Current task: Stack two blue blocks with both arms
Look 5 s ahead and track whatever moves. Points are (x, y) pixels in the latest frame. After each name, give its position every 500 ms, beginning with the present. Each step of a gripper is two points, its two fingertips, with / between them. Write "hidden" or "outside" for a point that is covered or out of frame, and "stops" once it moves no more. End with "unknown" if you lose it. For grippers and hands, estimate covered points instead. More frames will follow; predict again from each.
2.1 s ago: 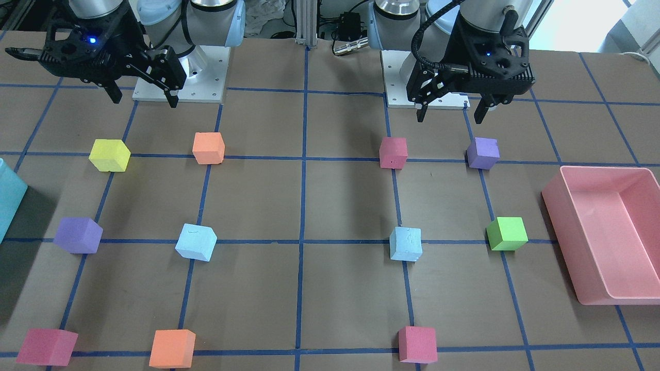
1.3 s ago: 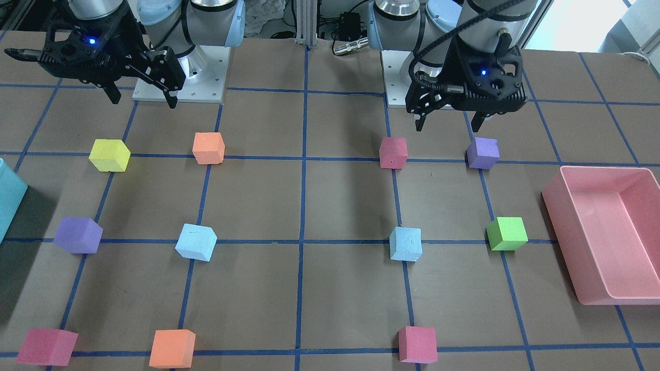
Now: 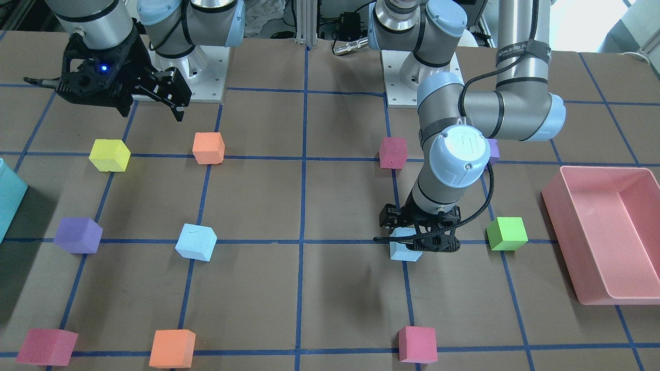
light blue block: (196, 242) (196, 242) (196, 242) (196, 242) (196, 242) (202, 239) (242, 218) (282, 198) (300, 189) stops
light blue block: (405, 244) (405, 244) (405, 244) (405, 244) (404, 245) (401, 246) (402, 246) (402, 246) (403, 243) (403, 236) (404, 230)
robot's left gripper: (430, 237)/(390, 235) (422, 247)/(385, 244) (418, 251)/(382, 247) (418, 251)/(381, 248) (416, 252)/(382, 249) (408, 256)/(386, 253) (408, 257)/(387, 255) (409, 255)/(388, 253) (410, 254)/(388, 252) (410, 245)/(388, 243) (412, 237)/(390, 235)
robot's right gripper: (180, 120)/(130, 116) (185, 187)/(139, 183) (198, 236)/(157, 228) (207, 249)/(169, 241) (211, 249)/(175, 241) (212, 247)/(189, 243) (279, 217)/(255, 217) (308, 190)/(287, 191) (313, 188)/(293, 189) stops

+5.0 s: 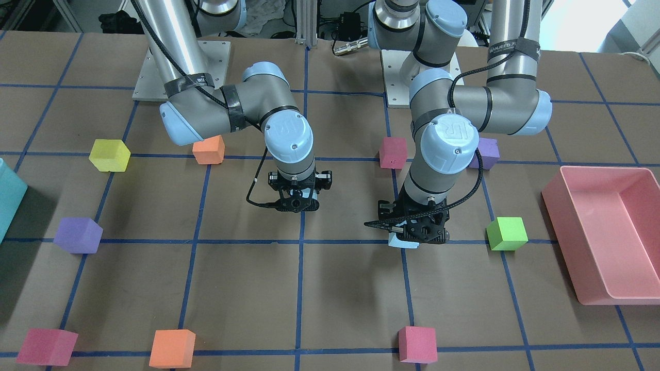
light blue block: (404, 230) (398, 225) (378, 213) (346, 197) (313, 181) (304, 176) stops
robot's left gripper: (412, 237)/(390, 235) (409, 232)/(386, 230) (387, 221)/(364, 220) (341, 200)/(319, 199) (316, 184)/(295, 183) (313, 183)/(292, 181) (313, 183)/(292, 182) (314, 182)/(294, 181) (314, 183)/(293, 182) (320, 182)/(286, 180) (328, 181)/(289, 177)
robot's right gripper: (316, 190)/(292, 190) (314, 192)/(279, 192) (257, 190)/(216, 186) (209, 157)/(166, 148) (168, 136)/(120, 121) (176, 128)/(125, 119) (183, 125)/(132, 119) (189, 122)/(139, 119) (183, 118)/(132, 116) (181, 115)/(129, 113) (180, 113)/(129, 110)

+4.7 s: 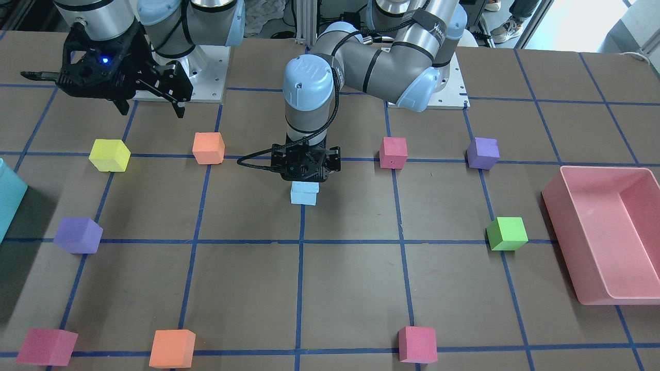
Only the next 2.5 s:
robot's left gripper: (322, 182)/(285, 179) (346, 180)/(305, 174) (429, 169)/(382, 161) (468, 136)/(416, 129) (479, 131)/(427, 126) (490, 130)/(436, 126)

